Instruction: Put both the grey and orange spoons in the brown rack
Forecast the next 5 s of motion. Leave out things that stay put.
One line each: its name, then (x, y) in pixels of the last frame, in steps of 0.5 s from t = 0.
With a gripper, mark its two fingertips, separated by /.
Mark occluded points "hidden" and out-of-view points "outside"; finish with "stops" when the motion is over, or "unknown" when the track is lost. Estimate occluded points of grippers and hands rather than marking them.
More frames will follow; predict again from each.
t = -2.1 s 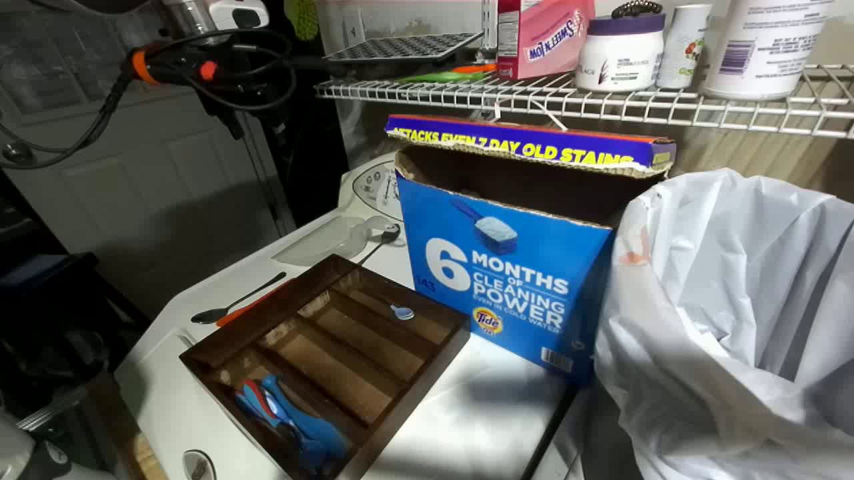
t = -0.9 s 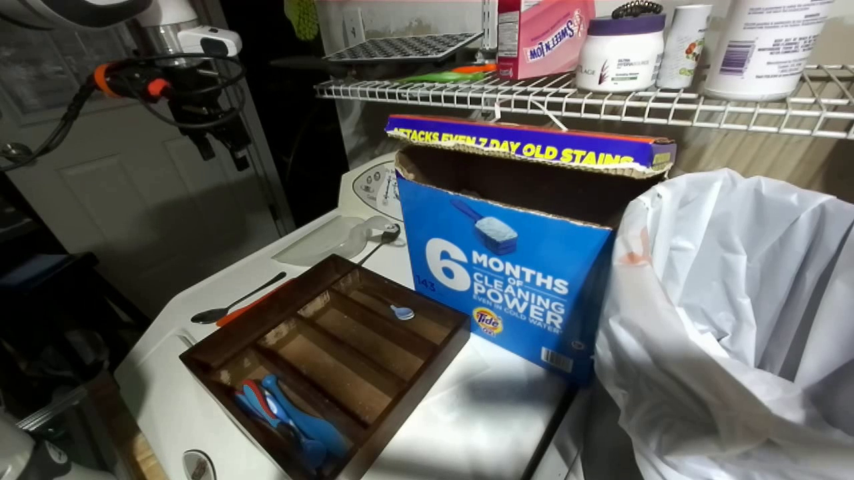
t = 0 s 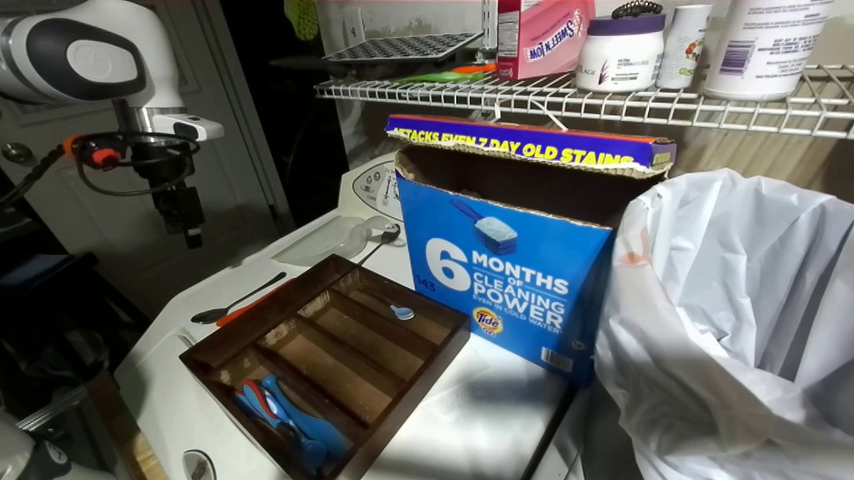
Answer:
gripper: (196, 247)/(178, 235) (196, 253)/(179, 240) (211, 270)/(193, 258) (230, 286)/(212, 274) (244, 292)/(226, 280) (247, 295)/(228, 283) (246, 295)/(232, 285) (251, 296)/(234, 283) (250, 293)/(241, 286) (248, 291)/(246, 290) (249, 291)/(247, 290)

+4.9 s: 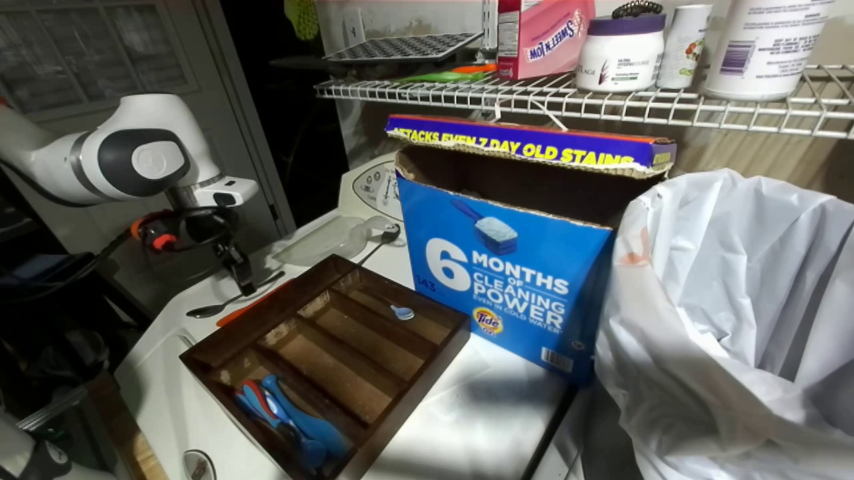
grey spoon: (233, 296) (231, 286) (235, 276) (237, 276) (243, 277) (253, 285) (264, 294) (273, 301) (277, 306) (278, 309) (280, 313)
gripper: (249, 292)/(247, 291) (245, 281)/(244, 280) (250, 271)/(249, 270) (251, 271)/(250, 271) (260, 271)/(258, 270) (272, 278)/(270, 277) (283, 286)/(281, 285) (290, 295)/(288, 293) (293, 304)/(290, 302) stops

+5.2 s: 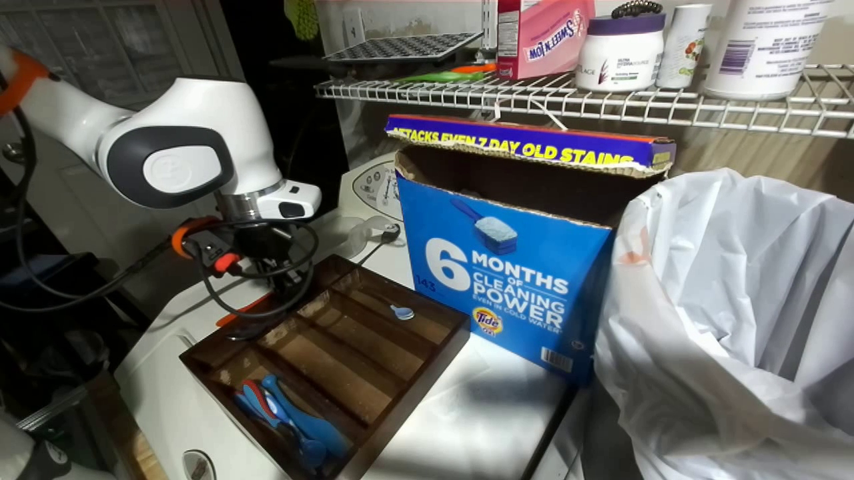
gripper: (292, 312)/(290, 310) (297, 316)/(284, 306) (296, 312)/(280, 301) (289, 291)/(288, 290) (270, 271)/(268, 269) (243, 271)/(225, 261) (246, 281)/(221, 264) (254, 301)/(235, 284) (260, 310)/(246, 297) (260, 303)/(257, 300) (262, 292)/(258, 290)

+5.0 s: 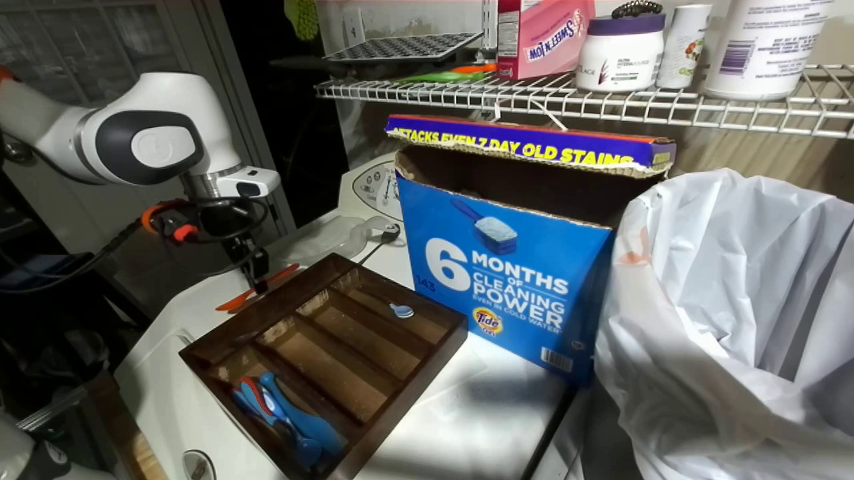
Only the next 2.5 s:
orange spoon: (256, 288) (261, 266) (269, 280) (272, 297) (274, 310) (278, 317)
gripper: (262, 292)/(258, 290) (267, 265)/(263, 263) (280, 285)/(276, 282) (279, 300)/(275, 297) (279, 307)/(271, 302) (285, 289)/(263, 276)

